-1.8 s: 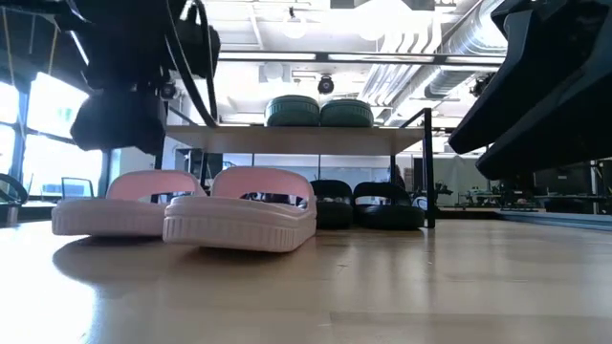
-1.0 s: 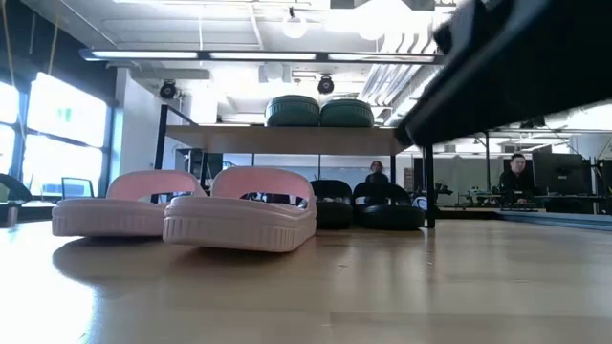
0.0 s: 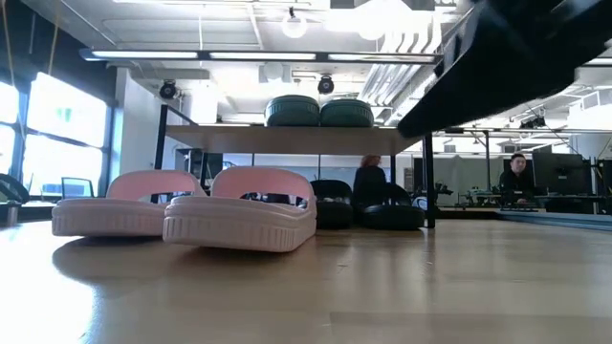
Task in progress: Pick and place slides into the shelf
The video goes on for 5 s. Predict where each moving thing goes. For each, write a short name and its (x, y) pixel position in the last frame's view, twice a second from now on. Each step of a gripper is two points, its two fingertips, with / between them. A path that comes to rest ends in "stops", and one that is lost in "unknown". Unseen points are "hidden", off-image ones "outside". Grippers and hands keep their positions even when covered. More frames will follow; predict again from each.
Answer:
pink slide sandal: (130, 205) (130, 205) (130, 205) (130, 205) (132, 205) (132, 205) (132, 205) (139, 203) (160, 204) stops
pink slide sandal: (243, 210) (243, 210) (243, 210) (244, 208) (248, 207) (248, 207) (248, 207) (247, 206) (253, 205) (259, 204) (261, 204)
robot's left gripper: outside outside (149, 25)/(148, 25) (134, 49)/(134, 49) (118, 74)/(118, 73) (96, 161)/(96, 161) (114, 198)/(114, 198) (147, 197)/(147, 197) (169, 195)/(169, 195) stops
robot's right gripper: (398, 130)/(398, 130) (330, 158)/(330, 158) (321, 203)/(321, 203) (295, 204)/(295, 204) (307, 171)/(307, 171) (332, 123)/(332, 123) (257, 221)/(257, 221) (243, 220)/(243, 220) (245, 214)/(245, 214) (253, 207)/(253, 207) (261, 202)/(261, 202)

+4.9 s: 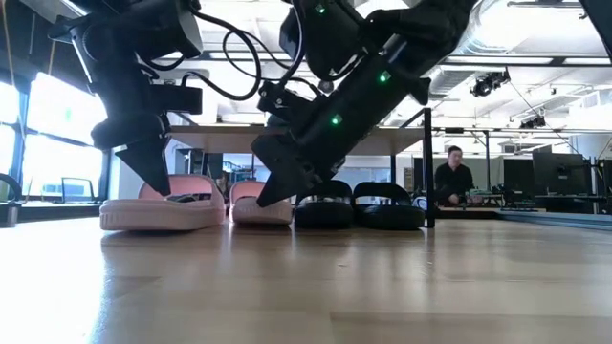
pink slide sandal: (164, 204) (164, 204) (164, 204) (164, 204) (164, 204) (165, 204) (165, 204) (173, 204) (185, 204) (192, 204) (195, 204)
robot's left gripper: (168, 195)/(168, 195) (168, 195)/(168, 195) (158, 198)/(158, 198) (121, 137)/(120, 137) (123, 97)/(122, 96) (113, 187)/(112, 187) (143, 210)/(143, 210) (153, 208)/(153, 209) (173, 211)/(172, 211) (185, 210)/(185, 210) (188, 209)/(188, 210)
robot's right gripper: (260, 202)/(260, 202) (260, 200)/(260, 200) (183, 126)/(183, 126) (203, 174)/(203, 174) (249, 200)/(249, 200) (303, 166)/(303, 166) (316, 174)/(316, 174) (317, 171)/(317, 171) (321, 173)/(321, 173) stops

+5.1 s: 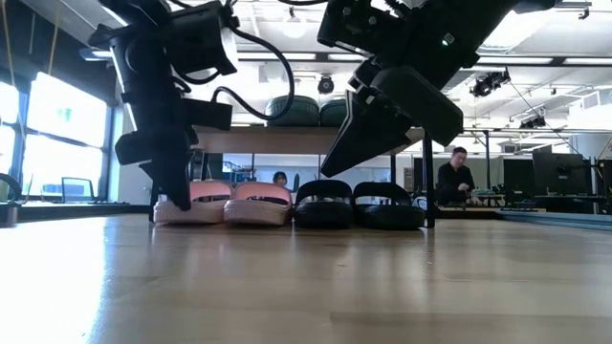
robot's left gripper: (188, 210)/(188, 210) (243, 185)/(243, 185) (245, 216)/(245, 216) (250, 213)/(250, 213) (244, 216)/(244, 216) (175, 227)/(175, 227) (183, 220)/(183, 220) (197, 185)/(197, 185) (196, 51)/(196, 51) outside outside
robot's right gripper: (324, 173)/(324, 173) (324, 174)/(324, 174) (328, 178)/(328, 178) (329, 178)/(329, 178) (329, 178)/(329, 178) (330, 178)/(330, 178) (330, 178)/(330, 178) (351, 160)/(351, 160) (455, 107)/(455, 107) outside outside

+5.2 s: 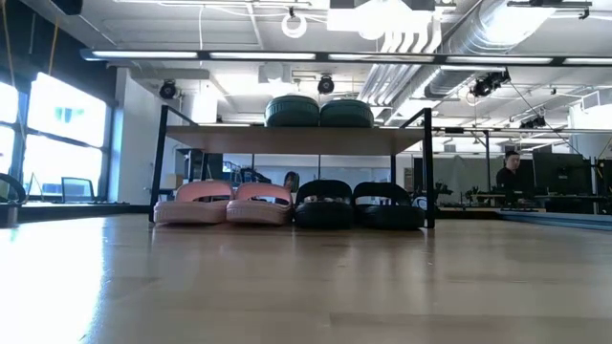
robot's left gripper: outside outside outside outside outside (106, 38)/(106, 38) stops
robot's right gripper: outside outside outside outside outside (503, 39)/(503, 39) (492, 68)/(492, 68) stops

